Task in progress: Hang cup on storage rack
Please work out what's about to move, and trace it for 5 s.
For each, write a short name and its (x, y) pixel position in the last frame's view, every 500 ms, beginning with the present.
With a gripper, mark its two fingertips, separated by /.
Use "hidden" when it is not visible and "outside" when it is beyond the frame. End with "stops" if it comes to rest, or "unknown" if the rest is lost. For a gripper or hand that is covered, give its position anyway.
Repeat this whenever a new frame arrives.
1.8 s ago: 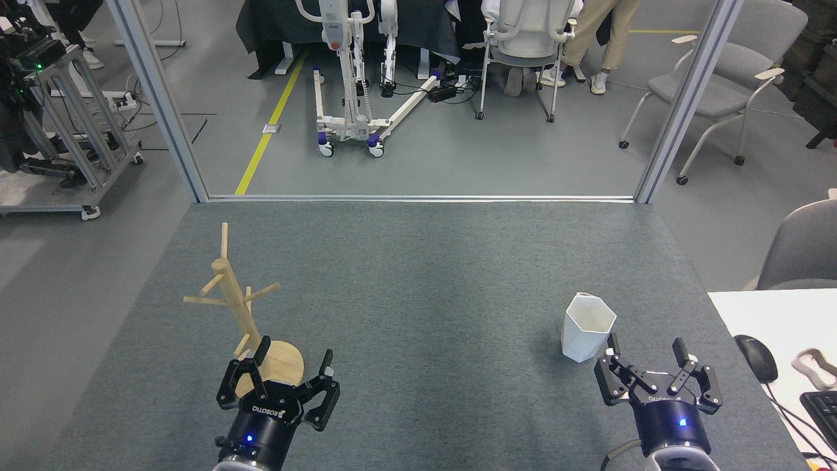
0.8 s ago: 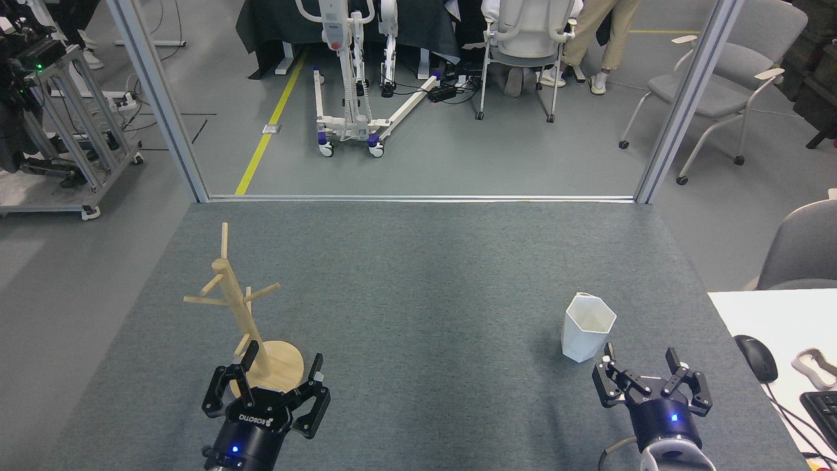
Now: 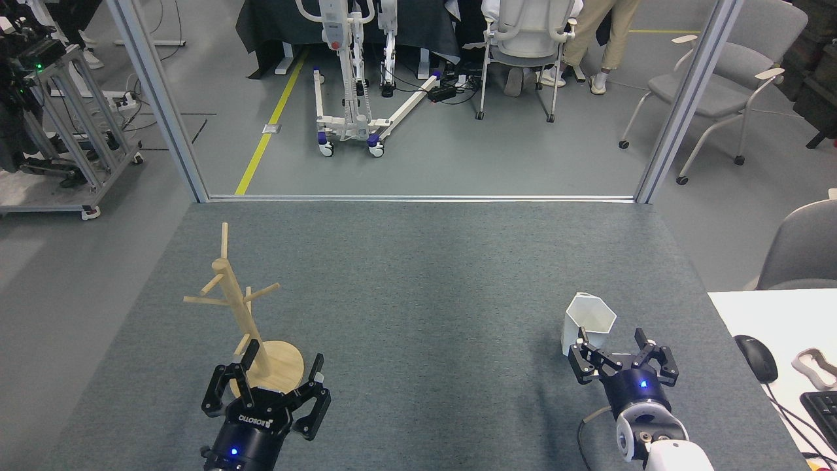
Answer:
white hexagonal cup: (587, 327) (587, 327) (586, 325) (587, 323) (577, 309) (538, 293) (483, 264) (454, 263) (437, 267) (425, 274) (413, 280)
robot's left gripper: (250, 336)/(311, 347) (259, 333)/(319, 341) (259, 330)/(320, 339) (261, 330)/(322, 339) (266, 332)/(326, 340) (305, 340)/(363, 354) (340, 348)/(397, 363) (372, 342)/(429, 352) (382, 321)/(438, 330) (393, 311)/(448, 321) (385, 292)/(440, 301)
robot's right gripper: (635, 334)/(583, 334) (625, 318)/(575, 320) (617, 315)/(568, 317) (595, 310)/(582, 311) (580, 293)/(574, 294) (536, 287)/(536, 287) (482, 252)/(482, 252) (446, 251)/(446, 251) (440, 255)/(440, 255) (424, 264)/(424, 264) (413, 274)/(413, 274)

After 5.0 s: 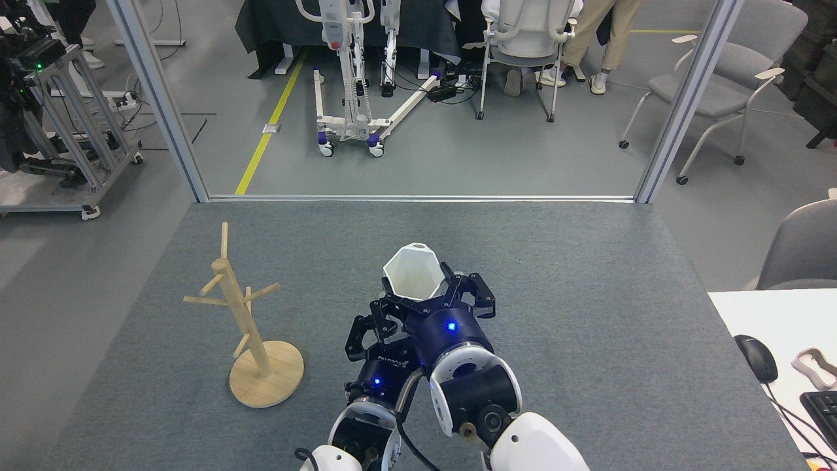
white hexagonal cup: (413, 280) (413, 284) (416, 282) (423, 287) (424, 303) (393, 319) (361, 332) (307, 364) (263, 380) (248, 375) (245, 367)
robot's left gripper: (385, 293)/(440, 301) (400, 280)/(426, 284) (417, 278)/(420, 278) (427, 278)/(429, 278) (432, 283)/(433, 283) (398, 299)/(401, 300) (349, 299)/(354, 300) (297, 337)/(303, 338) (220, 363)/(228, 362) (210, 354)/(222, 352) (213, 346)/(223, 345)
robot's right gripper: (413, 274)/(413, 274) (414, 280)/(412, 281) (444, 268)/(383, 287) (510, 168)/(434, 182) (642, 261)/(583, 260) (645, 328)/(588, 327) (648, 334)/(591, 334) (643, 332)/(587, 332) (646, 338)/(590, 335) stops

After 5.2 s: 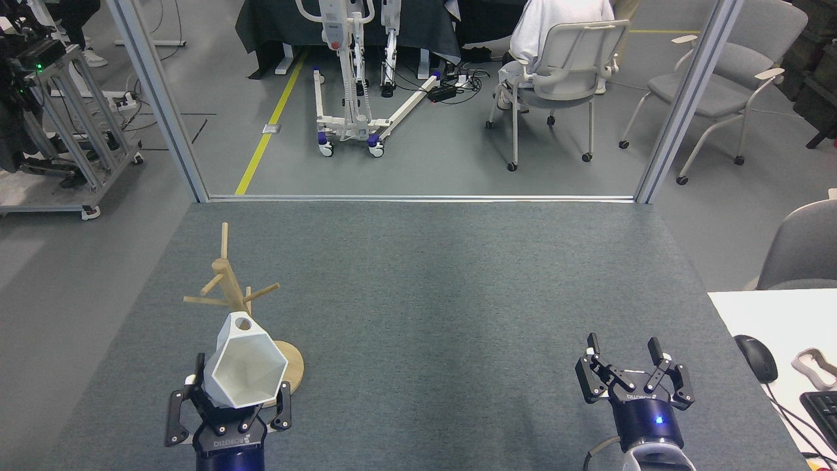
white hexagonal cup: (245, 364) (241, 364) (241, 362) (239, 358) (224, 354) (206, 347) (196, 341) (187, 334) (183, 327) (189, 325) (196, 329)
robot's left gripper: (213, 343)/(223, 342) (210, 342)/(219, 341) (210, 343)/(219, 342) (209, 340)/(218, 339) (187, 335)/(195, 334) (174, 332)/(182, 332) (164, 328)/(171, 327) (154, 323)/(162, 322) (149, 316)/(157, 315) (159, 313)/(167, 312) (167, 318)/(175, 317)

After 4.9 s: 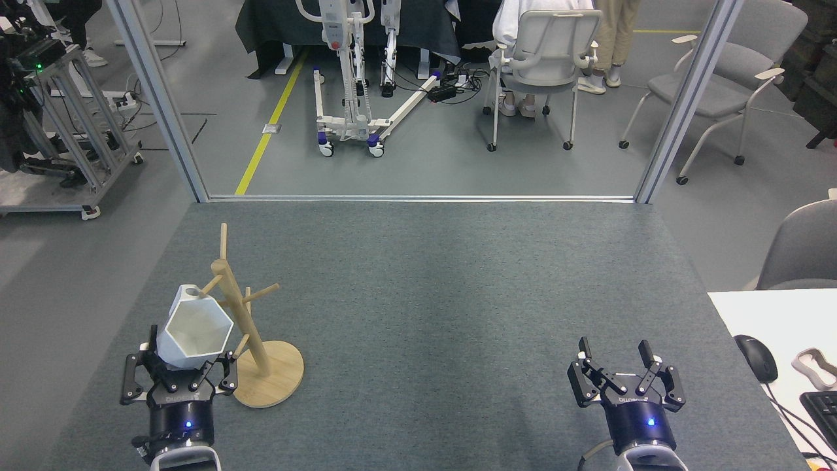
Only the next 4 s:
white hexagonal cup: (195, 330) (200, 328) (200, 332) (209, 338) (205, 344) (208, 339) stops
robot's left gripper: (165, 317)/(173, 317) (142, 324)/(207, 322) (148, 322)/(213, 321) (170, 331)/(232, 332) (199, 360)/(257, 363) (263, 397)/(320, 408) (352, 355)/(411, 365) (368, 308)/(428, 318) (366, 296)/(426, 306)
robot's right gripper: (638, 345)/(584, 344) (639, 346)/(584, 345) (640, 345)/(585, 344) (641, 345)/(586, 344) (641, 344)/(585, 343) (643, 339)/(588, 339) (657, 329)/(600, 327) (660, 331)/(603, 329) (664, 331)/(608, 328)

